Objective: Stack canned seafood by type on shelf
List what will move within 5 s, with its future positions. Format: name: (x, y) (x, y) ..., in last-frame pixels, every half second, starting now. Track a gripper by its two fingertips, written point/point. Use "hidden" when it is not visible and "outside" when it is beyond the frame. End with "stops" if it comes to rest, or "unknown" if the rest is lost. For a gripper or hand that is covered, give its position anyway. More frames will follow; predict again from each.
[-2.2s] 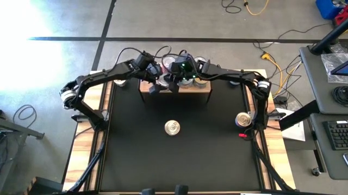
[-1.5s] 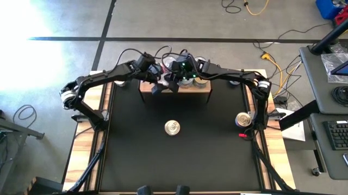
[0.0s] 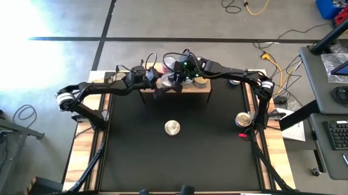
pale gold-lidded can: (172, 128) (172, 128) (172, 128) (172, 128) (172, 128) (172, 128) (172, 128) (172, 128) (172, 128) (172, 128) (158, 137)
left gripper: (167, 89)/(165, 75) (165, 89)/(162, 75) (163, 88)/(159, 76) (163, 87)/(158, 75) (163, 88)/(159, 76) (164, 92)/(160, 78) (154, 88)/(154, 81) (151, 108)/(149, 101) (146, 131)/(144, 121) (138, 144)/(137, 136) (136, 147)/(136, 140)
right gripper: (168, 80)/(168, 76) (168, 79)/(168, 76) (168, 79)/(168, 75) (167, 77)/(167, 73) (168, 76)/(168, 72) (172, 76)/(172, 73) (175, 92)/(175, 88) (178, 115)/(177, 110) (178, 124)/(178, 119) (174, 125)/(175, 119) (172, 126)/(173, 120)

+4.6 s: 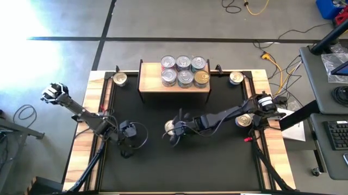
pale gold-lidded can: (172, 128) (155, 139) (138, 151) (132, 153) (133, 153) (138, 153) (147, 145) (154, 139) stops
left gripper: (136, 147)/(136, 139) (136, 148)/(136, 140) (135, 148)/(135, 141) (120, 153)/(123, 147) (122, 159)/(124, 152) (131, 159)/(130, 149) (140, 153)/(139, 143) (148, 148)/(145, 138) (148, 148)/(145, 138) (141, 150)/(140, 140) (133, 153)/(134, 141)
right gripper: (173, 125)/(174, 119) (171, 126)/(172, 120) (169, 127)/(171, 120) (169, 129)/(171, 122) (170, 131)/(172, 125) (170, 136)/(172, 131) (168, 137)/(170, 131) (166, 137)/(169, 132) (166, 137)/(168, 131) (166, 136)/(168, 129) (167, 136)/(168, 126)

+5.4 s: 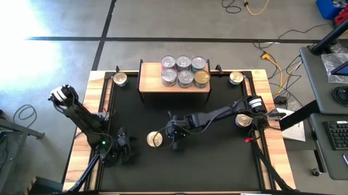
pale gold-lidded can: (154, 139) (154, 139) (150, 141) (148, 135) (150, 119) (152, 102) (151, 93) (150, 89) (148, 84) stops
left gripper: (135, 154)/(136, 139) (142, 150)/(140, 135) (146, 150)/(144, 134) (149, 144)/(146, 127) (150, 127)/(147, 112) (150, 111)/(149, 96) (151, 101)/(149, 86) (152, 96)/(150, 82) (153, 92)/(151, 77) stops
right gripper: (168, 136)/(167, 123) (163, 142)/(162, 127) (155, 147)/(153, 131) (151, 143)/(148, 127) (153, 126)/(151, 111) (155, 110)/(154, 95) (154, 100)/(154, 86) (151, 95)/(151, 81) (149, 90)/(149, 76) (147, 89)/(148, 76) (147, 87)/(148, 75)

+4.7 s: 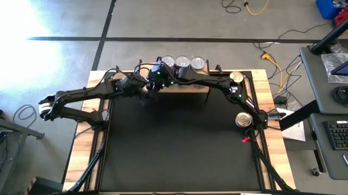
left gripper: (152, 92)/(150, 77) (151, 94)/(148, 79) (144, 98)/(142, 83) (146, 94)/(142, 81) (148, 90)/(142, 79) (148, 88)/(141, 78) (146, 88)/(139, 78) (146, 89)/(140, 79) (146, 90)/(140, 79) (148, 89)/(142, 79) (150, 88)/(145, 77)
right gripper: (147, 89)/(148, 76) (148, 86)/(148, 75) (147, 76)/(146, 69) (157, 72)/(156, 66) (163, 68)/(163, 62) (168, 64)/(167, 58) (171, 64)/(170, 59) (170, 68)/(169, 63) (166, 70)/(165, 65) (165, 68)/(165, 63) (168, 66)/(167, 61)

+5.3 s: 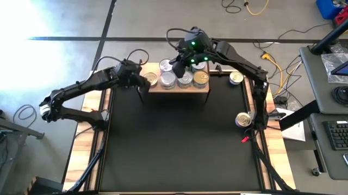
pale gold-lidded can: (150, 80) (150, 79) (148, 74) (149, 71) (149, 69) stops
left gripper: (151, 87)/(147, 75) (151, 86)/(153, 73) (147, 80)/(152, 68) (147, 78)/(153, 65) (147, 75)/(153, 62) (147, 75)/(152, 62) (147, 75)/(151, 61) (147, 80)/(148, 71) (147, 95)/(146, 89) (151, 122)/(152, 117) (164, 128)/(165, 123)
right gripper: (170, 64)/(169, 62) (171, 69)/(170, 67) (171, 74)/(170, 71) (172, 76)/(171, 73) (173, 79)/(173, 75) (176, 80)/(175, 76) (179, 81)/(178, 76) (178, 103)/(178, 98) (180, 129)/(180, 121) (209, 129)/(210, 120) (233, 124)/(237, 113)

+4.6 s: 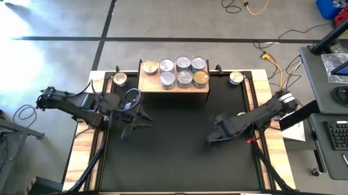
blue can with gold lid: (243, 120) hidden hidden hidden hidden hidden (221, 128) (193, 128) (172, 127) (170, 127) hidden
left gripper: (152, 127)/(154, 121) (167, 128)/(167, 123) (168, 122)/(169, 117) (166, 122)/(167, 118) (160, 120)/(162, 116) (148, 118)/(149, 114) (137, 117)/(138, 112) (137, 120)/(137, 116) (139, 127)/(139, 122) (142, 131)/(142, 126) (141, 136)/(141, 128)
right gripper: (215, 128)/(217, 119) (238, 123)/(242, 112) (228, 121)/(232, 112) (222, 121)/(226, 113) (207, 123)/(209, 114) (216, 121)/(220, 112) (224, 120)/(229, 110) (215, 121)/(220, 111) (202, 122)/(206, 112) (188, 123)/(192, 113) (170, 125)/(173, 113)

